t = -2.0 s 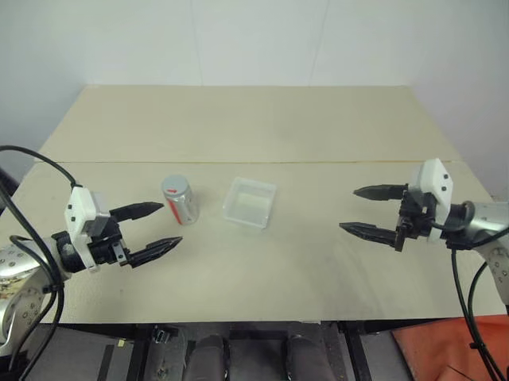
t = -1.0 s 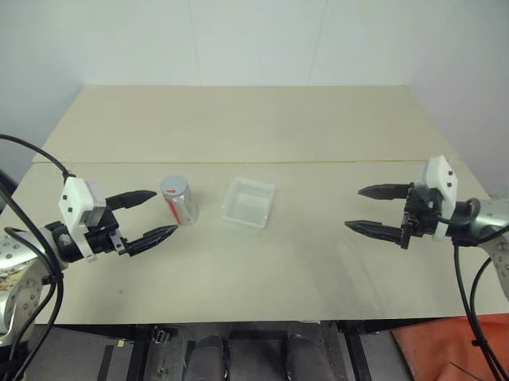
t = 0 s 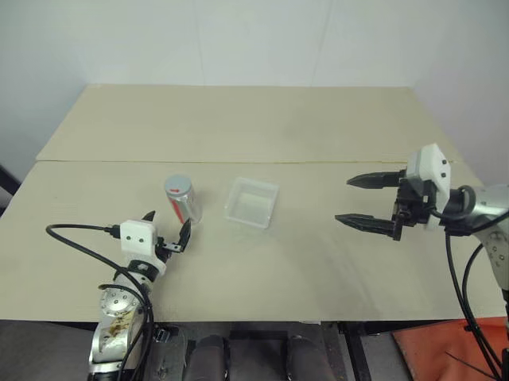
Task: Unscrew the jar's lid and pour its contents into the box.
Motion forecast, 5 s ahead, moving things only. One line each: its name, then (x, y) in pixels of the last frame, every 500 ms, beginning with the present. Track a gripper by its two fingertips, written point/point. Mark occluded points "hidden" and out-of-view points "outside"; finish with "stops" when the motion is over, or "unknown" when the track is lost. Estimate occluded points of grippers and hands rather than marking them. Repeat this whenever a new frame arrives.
silver jar with red stripe: (182, 203) (182, 203) (182, 203) (182, 203) (202, 197) (221, 191) (237, 190) (239, 193) (240, 195) (240, 198) (241, 202)
grey lid with red arrow: (177, 186) (177, 186) (177, 186) (177, 186) (196, 174) (216, 163) (234, 160) (237, 163) (239, 167) (239, 170) (240, 176)
left gripper: (155, 210)/(190, 217) (163, 201)/(196, 210) (169, 196)/(200, 205) (174, 190)/(207, 198) (200, 184)/(224, 198) (227, 178)/(242, 197) (247, 177)/(256, 200) (248, 179)/(257, 203) (249, 182)/(258, 206) (250, 185)/(258, 209) (250, 190)/(258, 214)
right gripper: (346, 183)/(334, 217) (344, 187)/(332, 222) (345, 187)/(332, 224) (344, 191)/(330, 229) (308, 164)/(295, 201) (273, 137)/(259, 174) (244, 131)/(231, 166) (241, 142)/(227, 175) (238, 153)/(224, 183) (237, 157)/(224, 186) (234, 161)/(226, 188)

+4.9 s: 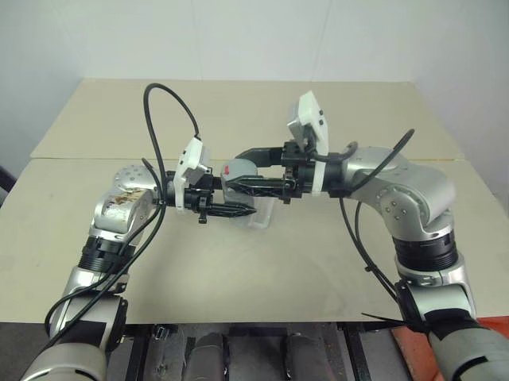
silver jar with red stripe: (240, 199) (243, 214) (241, 219) (234, 217) (220, 197) (223, 195) (227, 192) (225, 191) (222, 194) (227, 194) (227, 194)
grey lid with red arrow: (239, 172) (243, 190) (241, 196) (233, 194) (217, 175) (221, 172) (225, 169) (222, 168) (220, 171) (225, 171) (225, 171)
left gripper: (249, 187)/(258, 210) (254, 202)/(258, 229) (253, 209)/(255, 236) (246, 207)/(248, 233) (228, 185)/(237, 205) (232, 183)/(241, 202) (236, 180)/(244, 200) (233, 180)/(242, 199) (232, 182)/(240, 202) (235, 183)/(244, 203) (236, 183)/(245, 203)
right gripper: (235, 158)/(224, 183) (231, 174)/(234, 206) (230, 182)/(238, 229) (236, 177)/(240, 226) (260, 139)/(243, 171) (249, 143)/(228, 174) (238, 147)/(214, 176) (242, 151)/(218, 180) (250, 158)/(230, 190) (235, 151)/(212, 183) (227, 147)/(202, 175)

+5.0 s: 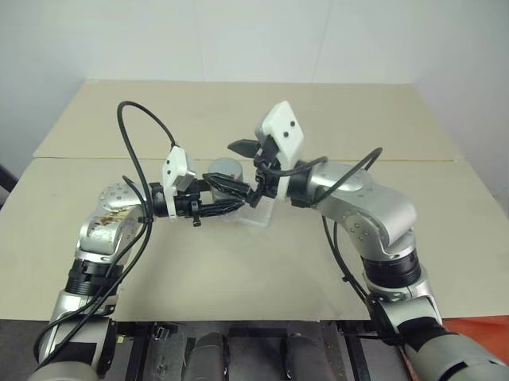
silver jar with red stripe: (227, 194) (225, 196) (222, 195) (225, 194) (237, 189) (232, 190) (226, 190) (225, 193) (225, 194) (227, 194) (229, 194)
grey lid with red arrow: (225, 171) (223, 173) (220, 172) (223, 171) (235, 166) (230, 166) (225, 167) (223, 169) (222, 170) (225, 169) (227, 169)
left gripper: (236, 183)/(245, 203) (234, 185)/(243, 204) (231, 185)/(239, 205) (234, 182)/(243, 201) (244, 178)/(254, 196) (239, 179)/(249, 197) (235, 179)/(244, 198) (233, 182)/(242, 201) (233, 183)/(242, 202) (236, 183)/(245, 202) (238, 183)/(248, 202)
right gripper: (227, 147)/(202, 175) (237, 154)/(216, 185) (260, 148)/(238, 175) (263, 151)/(243, 181) (235, 144)/(210, 171) (240, 148)/(216, 176) (246, 153)/(223, 181) (258, 158)/(238, 186) (262, 159)/(244, 187) (247, 157)/(228, 182) (231, 154)/(213, 176)

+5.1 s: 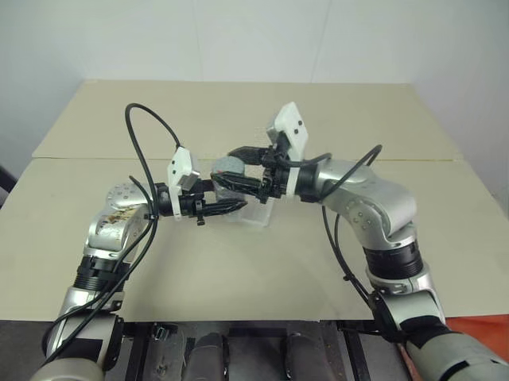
silver jar with red stripe: (230, 194) (228, 197) (220, 201) (203, 189) (203, 173) (215, 121) (247, 132) (264, 157) (234, 138) (232, 156) (251, 139)
grey lid with red arrow: (227, 169) (235, 160) (261, 151) (315, 201) (321, 206) stops
left gripper: (239, 183)/(248, 202) (236, 187)/(245, 207) (228, 193)/(236, 211) (212, 180)/(221, 198) (212, 163)/(221, 182) (223, 108)/(227, 127) (259, 121)/(258, 136) (282, 153)/(275, 159) (236, 122)/(248, 145) (230, 150)/(246, 160) (268, 127)/(256, 144)
right gripper: (227, 154)/(210, 175) (232, 146)/(217, 167) (259, 139)/(243, 157) (317, 190)/(301, 199) (333, 189)/(311, 206) (321, 175)/(309, 207) (314, 177)/(305, 210) (311, 177)/(302, 210) (311, 176)/(302, 208) (316, 174)/(304, 204) (315, 171)/(303, 202)

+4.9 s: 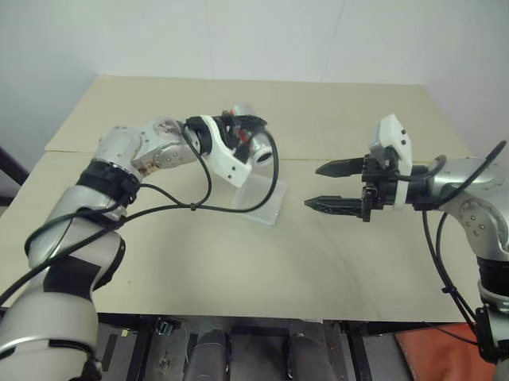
silver jar with red stripe: (251, 136) (255, 152) (247, 142) (229, 132) (204, 162) (216, 109) (247, 137) (261, 152) (232, 141) (208, 167) (204, 180)
left gripper: (267, 122)/(254, 141) (272, 147)/(263, 155) (259, 133)/(255, 147) (230, 120)/(241, 139) (196, 156)/(220, 160) (223, 89)/(229, 114) (259, 127)/(257, 141) (277, 147)/(270, 154) (233, 129)/(243, 148) (200, 160)/(222, 169) (196, 172)/(220, 179)
right gripper: (315, 171)/(304, 202) (314, 169)/(302, 200) (310, 169)/(299, 201) (307, 170)/(296, 201) (309, 169)/(297, 199) (308, 166)/(296, 197) (306, 162)/(294, 194) (304, 161)/(292, 193) (305, 163)/(294, 194) (309, 169)/(297, 197) (312, 171)/(299, 199)

